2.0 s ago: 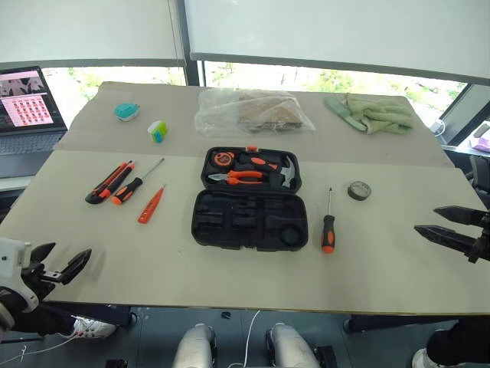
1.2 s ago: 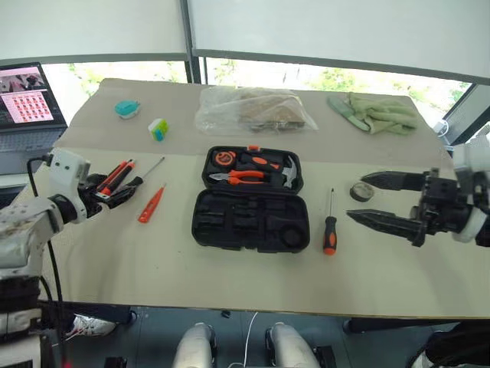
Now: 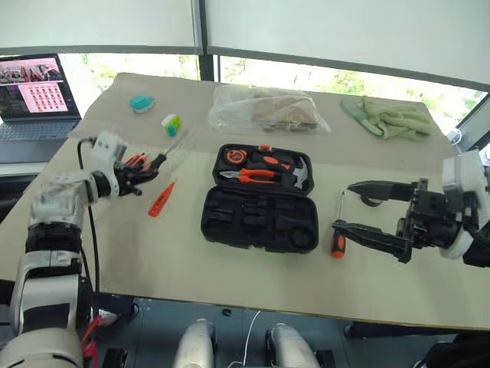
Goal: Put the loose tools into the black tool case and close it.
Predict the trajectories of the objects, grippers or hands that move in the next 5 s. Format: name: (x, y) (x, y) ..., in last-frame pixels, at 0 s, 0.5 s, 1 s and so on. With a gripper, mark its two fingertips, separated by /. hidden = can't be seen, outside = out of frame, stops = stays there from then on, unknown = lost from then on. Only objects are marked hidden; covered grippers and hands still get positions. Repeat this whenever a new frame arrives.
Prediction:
black and orange screwdriver: (158, 160) (228, 158) (255, 187) (246, 193) (244, 197) stops
black and orange screwdriver: (338, 229) (338, 229) (338, 229) (338, 229) (338, 229) (338, 229) (337, 228) (335, 227) (332, 225) (332, 225) (328, 219)
left gripper: (149, 164)/(158, 173) (223, 155)/(228, 166) (245, 182)/(246, 190) (235, 188)/(236, 197) (236, 181)/(236, 194) (245, 177)/(243, 190) (250, 192)/(247, 202) (255, 186)/(248, 207) (261, 179)/(250, 213) (261, 188)/(252, 223) (253, 179)/(249, 213)
right gripper: (347, 187)/(332, 225) (376, 202)/(354, 229) (397, 209)/(368, 234) (400, 202)/(370, 226) (393, 200)/(364, 226) (376, 201)/(350, 227) (366, 205)/(342, 228) (380, 223)/(351, 240) (394, 240)/(361, 252) (348, 228)/(318, 232) (339, 229)/(328, 235)

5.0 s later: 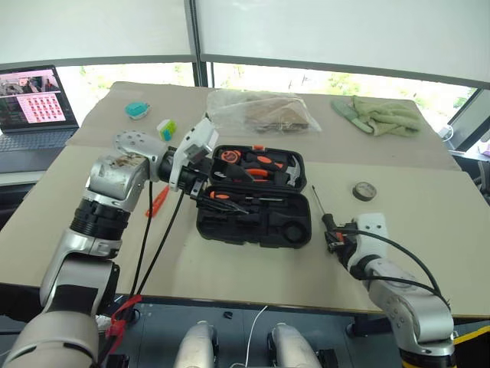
black and orange screwdriver: (328, 219) (301, 212) (266, 205) (269, 206) stops
left gripper: (253, 179)/(249, 213) (237, 184)/(234, 217) (221, 190)/(221, 224) (221, 188)/(223, 221) (221, 185)/(225, 218) (221, 183)/(225, 216) (222, 182)/(226, 215) (156, 193)/(174, 217) (101, 222)/(129, 235) (150, 192)/(167, 202) (162, 189)/(170, 195)
right gripper: (339, 229)/(328, 235) (313, 215)/(306, 223) (279, 199)/(279, 211) (278, 193)/(275, 207) (274, 185)/(269, 199) (264, 202)/(263, 206) (264, 200)/(263, 205) (281, 164)/(278, 175) (287, 187)/(281, 226) (276, 192)/(268, 232) (282, 192)/(271, 230)

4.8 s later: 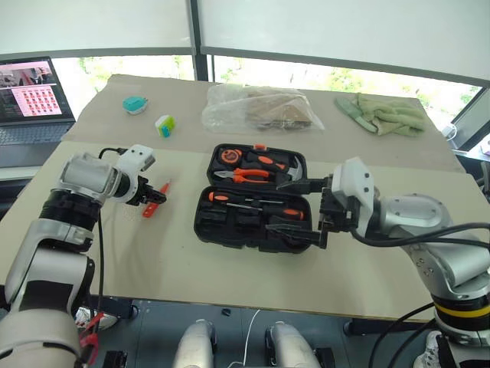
orange voltage tester pen: (156, 200) (172, 186) (219, 204) (230, 210) (230, 210) (229, 210) (230, 210) (231, 211) (230, 212) stops
left gripper: (155, 193)/(166, 200) (171, 182)/(177, 187) (217, 200)/(217, 208) (228, 205)/(226, 214) (234, 201)/(224, 216) (234, 189)/(230, 207) (237, 196)/(236, 203) (238, 205)/(236, 209) (236, 207)/(235, 211) (147, 219)/(164, 231) (101, 199)/(127, 213)
right gripper: (276, 188)/(266, 227) (292, 199)/(279, 235) (292, 205)/(278, 240) (283, 203)/(268, 237) (279, 200)/(264, 233) (279, 201)/(264, 235) (279, 202)/(264, 236) (279, 201)/(264, 234) (278, 200)/(264, 232) (270, 194)/(259, 228) (266, 189)/(256, 224)

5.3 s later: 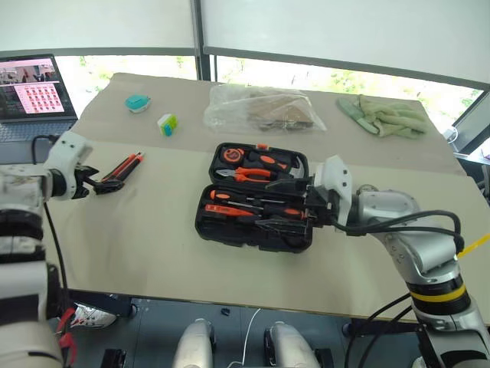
orange and black utility knife: (119, 173) (153, 186) (196, 201) (234, 217) (245, 229) (243, 230) (243, 230) (247, 231) (249, 232) (240, 232) (244, 233)
left gripper: (100, 172)/(125, 185) (137, 185)/(152, 199) (179, 196)/(183, 214) (215, 207)/(210, 227) (226, 216)/(220, 232) (233, 208)/(227, 228) (241, 215)/(238, 219) (246, 213)/(243, 219) (256, 199)/(254, 209) (267, 170)/(263, 207) (278, 171)/(275, 208)
right gripper: (266, 187)/(255, 222) (274, 192)/(262, 228) (283, 200)/(271, 236) (291, 207)/(278, 243) (295, 208)/(281, 243) (294, 207)/(279, 241) (295, 206)/(279, 240) (307, 209)/(290, 240) (345, 218)/(323, 244) (435, 233)/(401, 248) (382, 187)/(358, 202)

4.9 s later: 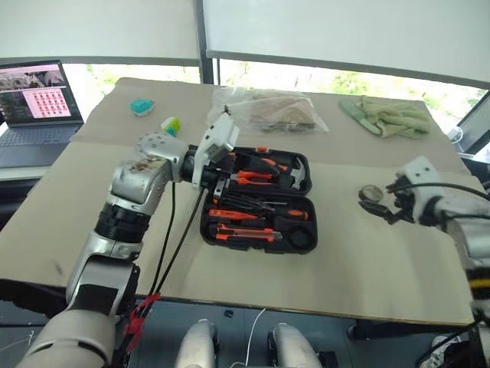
black tool case: (259, 201) (259, 201) (259, 201) (259, 201) (259, 201) (259, 201) (261, 201) (261, 217) (261, 229) (260, 232) (262, 233)
black and orange screwdriver: (244, 200) (244, 200) (244, 200) (244, 200) (244, 200) (244, 200) (246, 200) (245, 216) (244, 227) stops
black and orange screwdriver: (274, 211) (274, 211) (274, 211) (274, 211) (274, 211) (274, 211) (277, 211) (278, 228) (278, 241) (277, 245) (279, 245)
orange voltage tester pen: (234, 215) (234, 215) (234, 215) (234, 215) (234, 215) (234, 215) (235, 215) (234, 231) (232, 244) (231, 247) (233, 248)
orange and black utility knife: (244, 233) (244, 233) (244, 233) (244, 233) (244, 233) (244, 233) (246, 233) (245, 252) (243, 267) (243, 271) (244, 271)
roll of black tape: (371, 195) (371, 194) (348, 195) (313, 225) (301, 235) (299, 236) (302, 237) (304, 258) (305, 273) (305, 277) (307, 278)
left gripper: (279, 172)/(275, 209) (276, 168)/(273, 205) (268, 171)/(264, 209) (269, 190)/(260, 228) (269, 193)/(259, 231) (220, 186)/(221, 204) (206, 196)/(206, 202) (202, 215)/(201, 220) (208, 215)/(207, 220) (219, 199)/(218, 203) (217, 186)/(217, 190)
right gripper: (385, 188)/(358, 202) (368, 184)/(359, 199) (344, 193)/(335, 202) (309, 226)/(302, 236) (301, 229)/(294, 258) (333, 208)/(325, 222) (323, 205)/(320, 210) (322, 225)/(321, 229) (323, 226)/(322, 230) (322, 206)/(320, 209) (317, 207)/(316, 211)

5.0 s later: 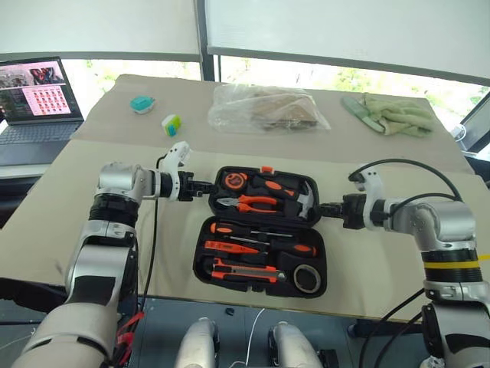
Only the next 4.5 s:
black tool case: (262, 233) (266, 221) (270, 203) (265, 213) (254, 238) (257, 238) (261, 236) (265, 232) (269, 232) (262, 227)
black and orange screwdriver: (245, 231) (248, 226) (251, 215) (248, 214) hidden hidden hidden hidden hidden hidden
black and orange screwdriver: (279, 245) (282, 239) (283, 228) (279, 228) hidden hidden hidden hidden hidden hidden
orange voltage tester pen: (233, 248) (237, 243) (239, 230) (236, 228) hidden hidden hidden hidden hidden hidden
orange and black utility knife: (244, 271) (249, 265) (251, 252) (245, 249) hidden hidden hidden hidden hidden hidden
roll of black tape: (307, 278) (311, 269) (309, 258) (304, 258) hidden hidden hidden hidden hidden hidden
left gripper: (217, 186)/(217, 190) (216, 181)/(215, 185) (218, 169)/(218, 173) (198, 177)/(205, 184) (154, 182)/(176, 199) (199, 184)/(203, 193) (230, 202)/(228, 206) (253, 221)/(250, 225) (264, 227)/(261, 231) (266, 223)/(263, 227)
right gripper: (317, 207)/(316, 211) (317, 198)/(316, 202) (325, 191)/(324, 195) (336, 204)/(329, 213) (353, 238)/(335, 261) (311, 278)/(308, 285) (302, 273)/(300, 278) (314, 268)/(312, 272) (286, 269)/(284, 273) (281, 258)/(279, 261)

